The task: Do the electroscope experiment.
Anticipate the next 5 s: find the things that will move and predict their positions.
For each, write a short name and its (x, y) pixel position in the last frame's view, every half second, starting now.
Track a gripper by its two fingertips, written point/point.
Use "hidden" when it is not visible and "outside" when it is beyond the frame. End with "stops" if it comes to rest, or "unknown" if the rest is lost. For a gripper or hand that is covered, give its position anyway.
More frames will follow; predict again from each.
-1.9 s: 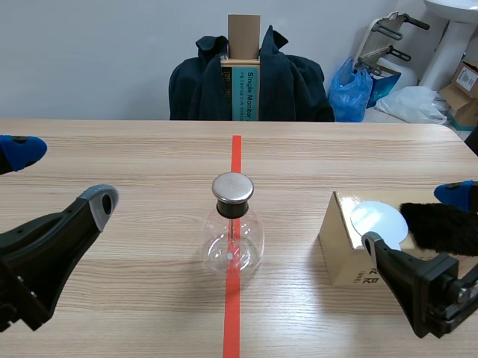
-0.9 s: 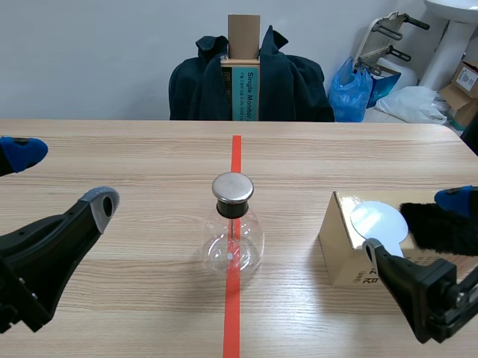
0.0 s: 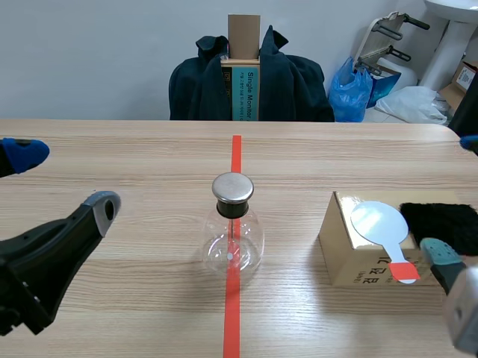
white round paddle with red-taped handle: (384, 232) (384, 232) (384, 232) (384, 230) (385, 225) (384, 226) (436, 214) hidden hidden hidden (389, 58)
robot's left gripper: (42, 153)/(106, 193) (45, 156)/(109, 200) (45, 156)/(109, 200) (45, 156)/(109, 200) (45, 156)/(109, 200) (56, 175)/(109, 215) (82, 222)/(82, 222) (71, 236)/(71, 236) (162, 256)/(162, 256) (182, 256)/(182, 256) (181, 255)/(181, 255)
robot's right gripper: (426, 240)/(468, 145) (447, 323)/(465, 251) (405, 275)/(428, 211) (397, 270)/(419, 206) (407, 241)/(407, 240) (406, 242)/(406, 241) (471, 239)/(472, 238) outside outside outside (412, 80)/(413, 79)

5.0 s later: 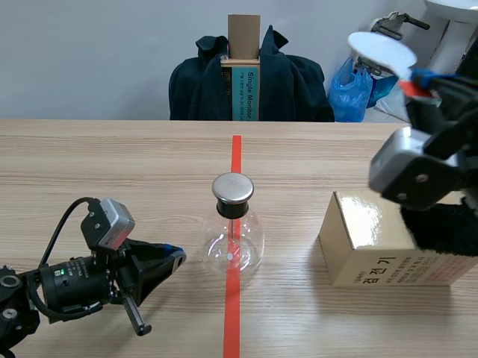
white round paddle with red-taped handle: (389, 58) (324, 127) (280, 160) (252, 173) (237, 183) (259, 174) (287, 161) (268, 169) (250, 178) (239, 185) (268, 172)
robot's right gripper: (412, 80)/(413, 79) (322, 161)/(323, 160) (304, 175)/(304, 174) (276, 190)/(276, 189) (265, 199)/(265, 198) (279, 190)/(279, 189) (315, 174)/(315, 173) (302, 182)/(302, 181) (273, 197)/(273, 196) (267, 202)/(267, 201) (288, 187)/(288, 186)

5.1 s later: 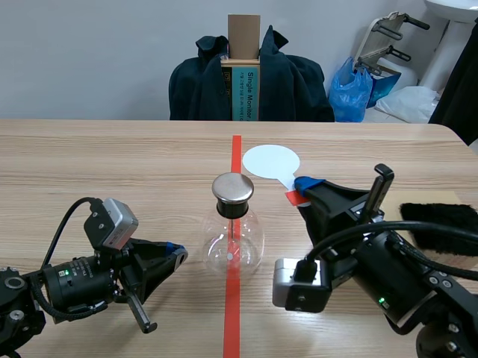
white round paddle with red-taped handle: (276, 168) (332, 168) (454, 154) hidden hidden hidden hidden (472, 207) (460, 223) (451, 236) (461, 237)
robot's left gripper: (183, 252)/(183, 252) (183, 252)/(183, 252) (183, 252)/(183, 252) (132, 231)/(132, 231) (42, 222)/(58, 293) (27, 221)/(43, 294) (27, 220)/(43, 293) (40, 219)/(54, 299) (41, 219)/(58, 297) stops
robot's right gripper: (298, 185)/(299, 184) (351, 188)/(352, 187) outside outside outside outside outside outside (462, 244)/(463, 243) outside (463, 263)/(464, 262)

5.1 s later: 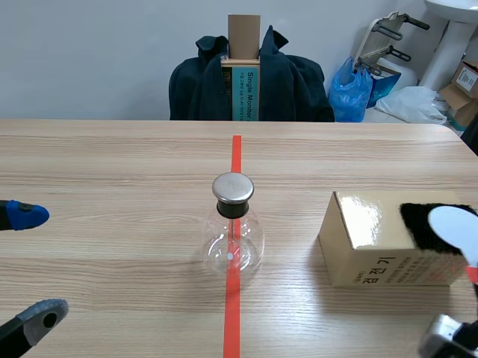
white round paddle with red-taped handle: (465, 236) (444, 235) (455, 237) (468, 238) (456, 238) (467, 237) (477, 238) hidden hidden hidden hidden
robot's left gripper: (41, 219)/(58, 297) (41, 219)/(58, 297) (41, 219)/(58, 297) (41, 219)/(58, 297) (41, 219)/(58, 297) (41, 219)/(58, 297) (41, 219)/(58, 297) (45, 223)/(62, 301) (92, 248)/(92, 248) (163, 255)/(163, 255) (180, 254)/(180, 254)
robot's right gripper: outside (468, 260)/(468, 260) outside outside outside outside outside outside outside outside outside

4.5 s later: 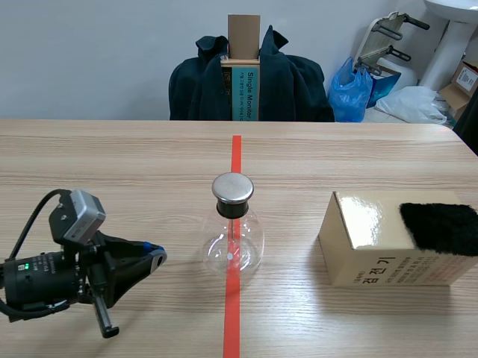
white round paddle with red-taped handle: hidden hidden hidden (282, 145) (287, 159) (295, 158) (276, 162) (248, 177) (239, 189) (264, 178) (266, 175)
robot's left gripper: (163, 255)/(163, 255) (180, 254)/(180, 254) (179, 249)/(179, 249) stops
robot's right gripper: outside outside (336, 111)/(337, 110) (299, 165)/(299, 164) (304, 179)/(304, 178) (321, 175)/(322, 174) (296, 181)/(296, 180) (271, 195)/(272, 194) (263, 206)/(263, 205) (284, 195)/(284, 194) (319, 178)/(320, 177)

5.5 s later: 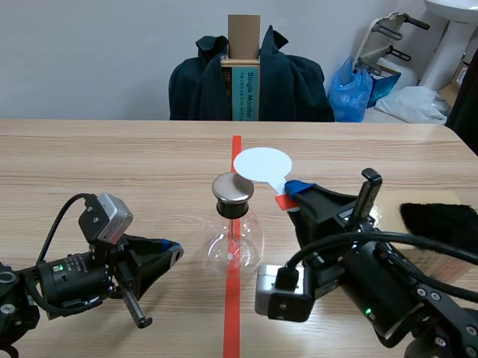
white round paddle with red-taped handle: (267, 172) (237, 186) (238, 186) (289, 168) (305, 161) (269, 172) (249, 180) (246, 181) (246, 181) (255, 176) (279, 167)
robot's right gripper: (289, 189)/(289, 188) (263, 203)/(263, 202) (265, 202)/(265, 201) (317, 178)/(317, 178) (332, 175)/(332, 174) (289, 189)/(289, 188) (271, 199)/(271, 198) (271, 199)/(271, 198) (271, 199)/(271, 198) (274, 196)/(274, 196) (319, 178)/(319, 177)

